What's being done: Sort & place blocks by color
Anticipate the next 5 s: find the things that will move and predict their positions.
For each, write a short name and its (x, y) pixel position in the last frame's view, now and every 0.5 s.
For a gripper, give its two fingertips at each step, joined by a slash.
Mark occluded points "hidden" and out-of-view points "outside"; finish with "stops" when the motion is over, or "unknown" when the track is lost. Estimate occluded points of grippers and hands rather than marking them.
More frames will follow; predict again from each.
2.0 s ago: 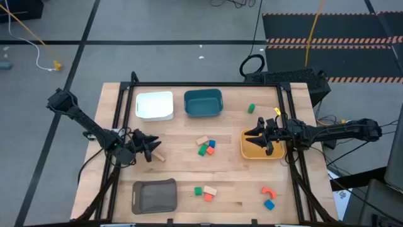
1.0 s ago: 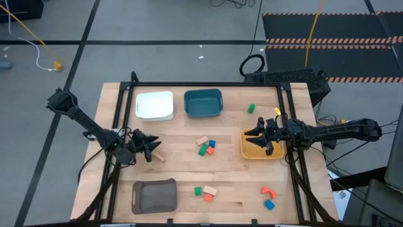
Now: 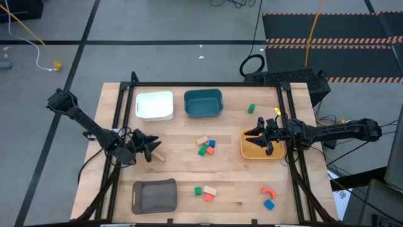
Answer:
robot's right gripper: (245, 140)/(244, 135) (246, 139)/(245, 134) (251, 135)/(249, 130) (252, 128)/(250, 123) (249, 124)/(247, 119) (244, 111)/(245, 105) (249, 90)/(255, 85) (250, 98)/(258, 94) (249, 102)/(258, 99) (249, 105)/(257, 102) (247, 105)/(255, 102)

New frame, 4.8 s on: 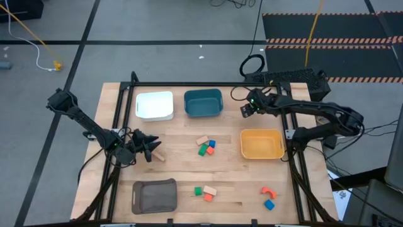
green cylinder block: hidden hidden hidden hidden (228, 95) (217, 100) (215, 103) (211, 109) stops
robot's right gripper: (247, 105)/(255, 102) (247, 107)/(255, 104) (247, 106)/(251, 104) (246, 102)/(250, 101) (222, 94)/(225, 91) (212, 98)/(215, 95) (211, 103)/(215, 99) (209, 104)/(213, 100) (206, 144)/(207, 139) (220, 172)/(221, 168) (240, 192)/(241, 189)

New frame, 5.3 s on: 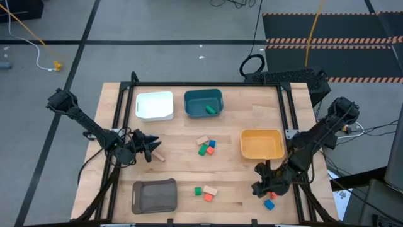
red arch block: (269, 192) hidden (269, 192) hidden hidden hidden (250, 162) (257, 146) (259, 138) (256, 139) (254, 140)
robot's left gripper: (159, 138)/(161, 143) (159, 138)/(161, 143) (159, 138)/(161, 143) (159, 138)/(161, 143) (159, 138)/(161, 143) (159, 138)/(161, 143) (159, 138)/(161, 143) (159, 138)/(161, 143) (159, 138)/(161, 143) (160, 151)/(161, 156) (160, 152)/(161, 157)
robot's right gripper: (254, 195)/(256, 194) (273, 197)/(275, 195) (268, 193)/(273, 188) (268, 194)/(272, 189) (269, 191)/(270, 190) (257, 185)/(257, 184) (245, 156)/(245, 155) (252, 138)/(253, 137) (260, 141)/(261, 140) (259, 142)/(262, 139) (256, 144)/(261, 139)

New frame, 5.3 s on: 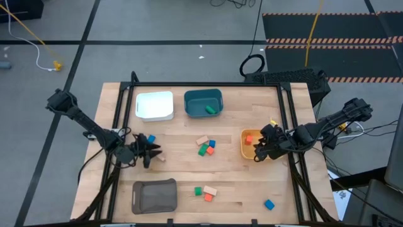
robot's left gripper: (161, 147)/(162, 152) (164, 142)/(166, 145) (164, 143)/(166, 145) (164, 138)/(165, 140) (170, 138)/(171, 141) (167, 154)/(167, 159) (159, 158)/(160, 164) (157, 153)/(156, 160) (157, 151)/(156, 157) (155, 153)/(153, 159) (155, 154)/(155, 160)

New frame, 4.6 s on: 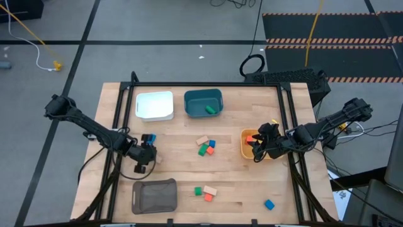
long plain wooden block: (155, 157) (156, 158) (156, 158) (156, 158) (156, 158) (156, 156) hidden hidden (181, 132) (179, 121) (175, 103)
robot's left gripper: (154, 153)/(153, 159) (156, 154)/(156, 161) (156, 156)/(156, 163) (156, 154)/(154, 164) (155, 151)/(152, 162) (153, 155)/(152, 160) (163, 148)/(164, 153) (175, 134)/(177, 140) (183, 128)/(185, 133) (184, 122)/(186, 127) (176, 99)/(180, 103)
robot's right gripper: (248, 142)/(252, 137) (248, 142)/(252, 137) (248, 142)/(252, 137) (245, 143)/(249, 138) (242, 143)/(245, 139) (241, 143)/(244, 139) (240, 143)/(244, 139) (238, 143)/(241, 139) (238, 144)/(240, 139) (236, 138)/(240, 132) (235, 137)/(239, 131)

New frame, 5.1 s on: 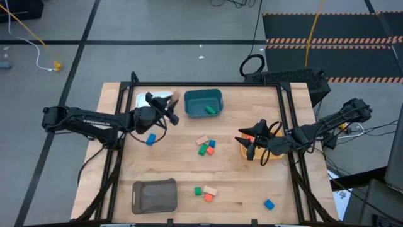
long plain wooden block: (174, 99) (165, 90) hidden hidden (160, 115) stops
robot's left gripper: (173, 96)/(177, 99) (155, 90)/(160, 92) (149, 94)/(157, 97) (164, 106)/(169, 109) (174, 135)/(177, 139) (149, 143)/(153, 147) (146, 137)/(151, 141) (145, 134)/(153, 139) (144, 136)/(153, 141) (144, 138)/(152, 142) (146, 141)/(152, 143)

